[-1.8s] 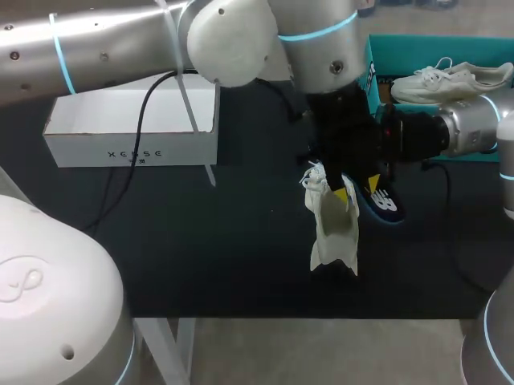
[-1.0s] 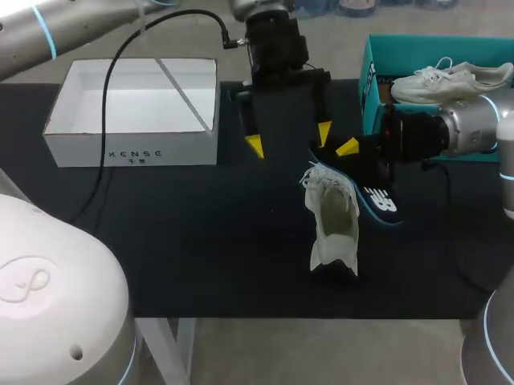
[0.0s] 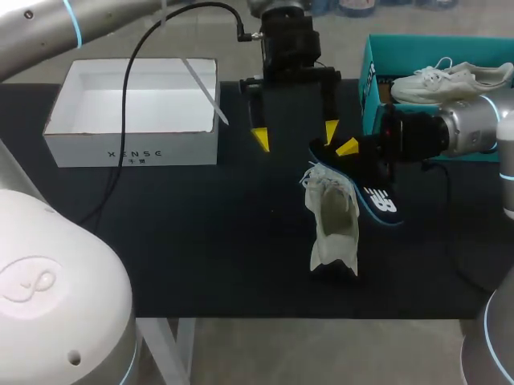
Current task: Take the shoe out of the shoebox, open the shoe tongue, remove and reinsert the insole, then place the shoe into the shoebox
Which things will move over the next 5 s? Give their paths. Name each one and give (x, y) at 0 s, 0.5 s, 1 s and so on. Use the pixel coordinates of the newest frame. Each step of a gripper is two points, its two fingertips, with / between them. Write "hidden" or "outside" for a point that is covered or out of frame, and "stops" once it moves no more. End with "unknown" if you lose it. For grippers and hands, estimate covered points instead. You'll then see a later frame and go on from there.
black insole with blue edge: (359, 178) (359, 178) (359, 178) (359, 178) (359, 178) (359, 178) (359, 178) (359, 178) (358, 179) (354, 185) (350, 189)
robot's left gripper: (323, 145)/(269, 150) (323, 145)/(269, 151) (322, 140)/(271, 147) (318, 137)/(268, 148) (319, 123)/(272, 135) (320, 107)/(274, 118) stops
robot's right gripper: (338, 155)/(338, 157) (338, 155)/(338, 157) (338, 155)/(338, 157) (337, 155)/(338, 157) (337, 155)/(338, 157) (337, 155)/(338, 157) (337, 155)/(338, 157) (337, 155)/(338, 157) (337, 155)/(337, 157) (333, 176)/(333, 178) (330, 165)/(330, 168)

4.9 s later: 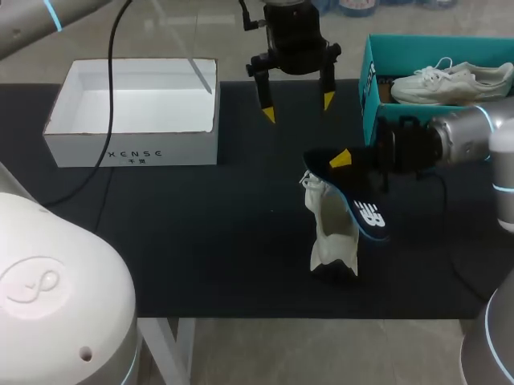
robot's left gripper: (320, 108)/(275, 119) (320, 108)/(275, 119) (320, 108)/(275, 119) (280, 101)/(234, 117) (234, 137)/(194, 161) (214, 154)/(188, 189) (208, 154)/(192, 195) (207, 154)/(191, 196) (207, 163)/(200, 200) (237, 186)/(233, 214) (279, 186)/(274, 211)

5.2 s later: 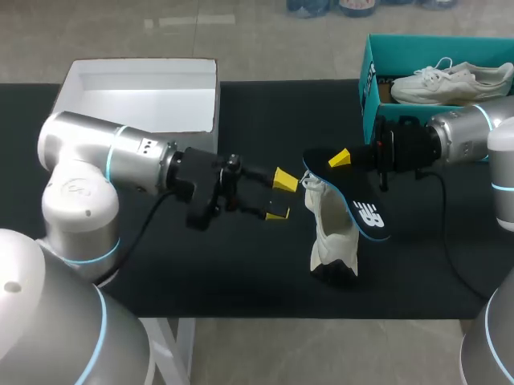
robot's left gripper: (296, 187)/(288, 212) (298, 185)/(290, 211) (307, 183)/(300, 216) (333, 176)/(326, 217) (336, 187)/(331, 229) (346, 174)/(339, 215) (353, 185)/(349, 202) (348, 185)/(345, 199) (348, 191)/(348, 193) (347, 192)/(347, 194) (342, 194)/(342, 196)

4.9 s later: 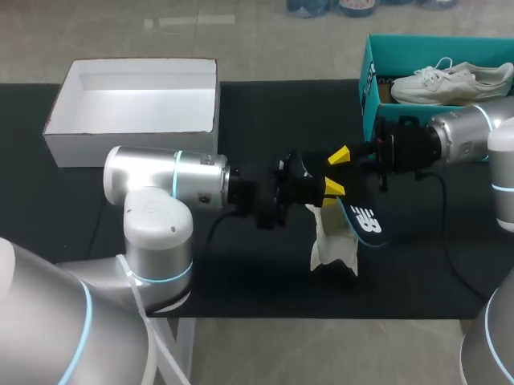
black insole with blue edge: (347, 194) (336, 200) (327, 205) (322, 208) (323, 210) stops
robot's left gripper: (344, 194)/(343, 196) (336, 200)/(335, 202) (322, 204)/(322, 205) (317, 204)/(316, 205) (319, 209)/(318, 210) stops
robot's right gripper: (329, 164)/(330, 170) (328, 149)/(332, 184) (365, 137)/(373, 176) (377, 104)/(397, 144) (365, 103)/(397, 135) (349, 133)/(393, 149) (366, 138)/(411, 155) (366, 142)/(412, 159) stops

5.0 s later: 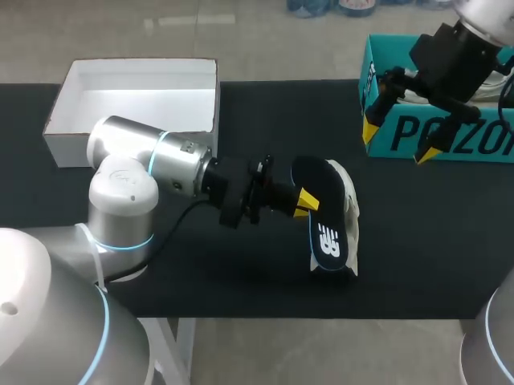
white sneaker: (333, 218) (333, 218) (333, 218) (333, 218) (333, 218) (333, 218) (333, 218) (337, 217) (341, 216) stops
black insole with blue edge: (322, 212) (307, 244) (323, 239) (324, 237) (331, 244) (336, 249) (338, 243) (345, 237) (346, 229) (351, 226) (354, 225)
robot's left gripper: (317, 209)/(317, 210) (301, 237)/(300, 239) (316, 234)/(316, 235) (318, 234)/(318, 235) (327, 241)/(326, 243) (328, 244)/(328, 246) (327, 237)/(327, 239) (331, 237)/(331, 238) (337, 222)/(337, 224) (345, 224)/(345, 226) (352, 228)/(352, 230)
robot's right gripper: (366, 143)/(412, 160) (366, 143)/(412, 160) (366, 142)/(412, 159) (410, 139)/(457, 158) (415, 142)/(461, 162) stops

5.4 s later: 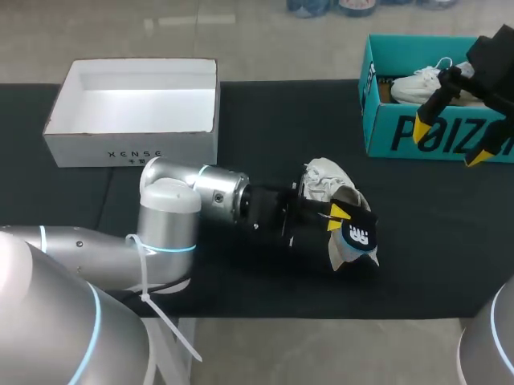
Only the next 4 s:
black insole with blue edge: (354, 223) (355, 216) (355, 216) (355, 219) (358, 216) (362, 212) (358, 211) stops
robot's left gripper: (350, 221)/(350, 223) (350, 216)/(350, 218) (351, 212)/(350, 216) (351, 209)/(348, 229) (356, 214)/(355, 222) (364, 216)/(363, 218) (354, 214)/(354, 216) (359, 210)/(355, 224) (358, 222)/(358, 224)

